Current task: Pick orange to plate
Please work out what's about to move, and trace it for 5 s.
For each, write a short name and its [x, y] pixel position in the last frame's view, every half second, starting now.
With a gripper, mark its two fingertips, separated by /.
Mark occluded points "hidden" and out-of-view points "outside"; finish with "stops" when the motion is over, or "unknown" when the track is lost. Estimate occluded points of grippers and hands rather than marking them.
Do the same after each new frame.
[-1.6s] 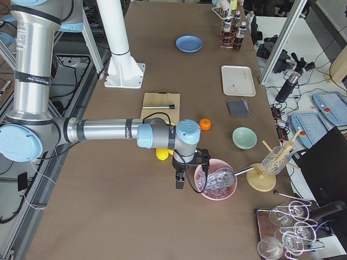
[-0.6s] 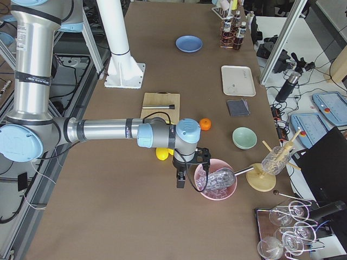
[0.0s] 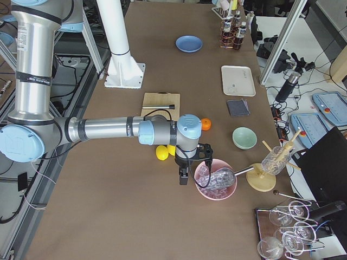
blue plate: [189, 44] [189, 44] [189, 44] [189, 44] [189, 44] [189, 44] [189, 44] [188, 44] [188, 45] [191, 51] [193, 58]
left gripper: outside outside outside outside outside [192, 25]/[192, 23] [191, 30]/[191, 28] [190, 34]/[190, 33] [189, 39]/[189, 38] [191, 45]/[191, 44] [193, 52]/[193, 51]
right gripper: [183, 184]/[184, 175] [190, 180]/[190, 171] [197, 177]/[196, 168] [200, 167]/[198, 158] [200, 154]/[199, 147] [201, 144]/[200, 137] stops

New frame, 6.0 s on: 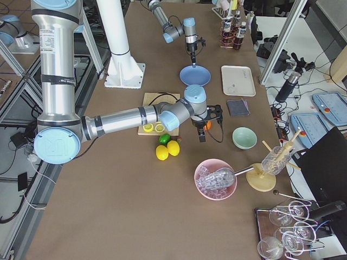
orange: [205, 124] [205, 124] [205, 124] [205, 124] [205, 124] [205, 124] [205, 124] [205, 120] [206, 114] [201, 99] [196, 84]
left gripper: [194, 68]/[194, 67] [199, 50]/[199, 48] [204, 32]/[204, 30] outside outside outside outside outside outside outside outside
right gripper: [203, 142]/[202, 135] [204, 136]/[203, 129] [206, 130]/[205, 123] [208, 125]/[207, 119] [209, 122]/[208, 116] [208, 126]/[207, 119] [207, 130]/[207, 123] [207, 126]/[207, 119] [206, 119]/[206, 113] [200, 104]/[201, 98] [194, 88]/[196, 84]

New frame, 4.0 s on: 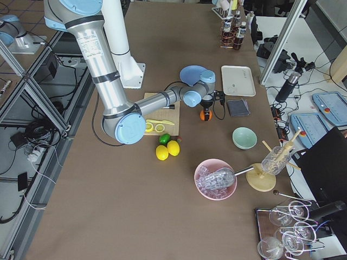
orange: [206, 115] [201, 100] [196, 85] [193, 76] [192, 75] [191, 75] [191, 75] hidden hidden [191, 75] [191, 75]
right gripper: [207, 120]/[207, 114] [200, 105]/[201, 99] [194, 89]/[196, 84] [191, 80]/[193, 76] [190, 78]/[192, 74] [200, 81]/[202, 77] [213, 88]/[215, 84] [222, 116]/[224, 110] [216, 155]/[216, 148] [208, 189]/[208, 179] [203, 194]/[202, 185]

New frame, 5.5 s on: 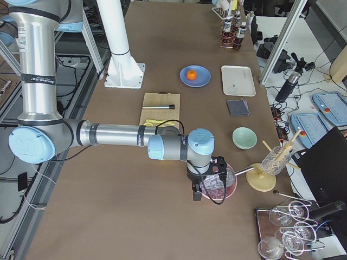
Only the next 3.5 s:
right gripper: [197, 200]/[197, 191] [197, 199]/[196, 189] [196, 198]/[196, 188] [195, 196]/[195, 186] [192, 192]/[193, 183] stops

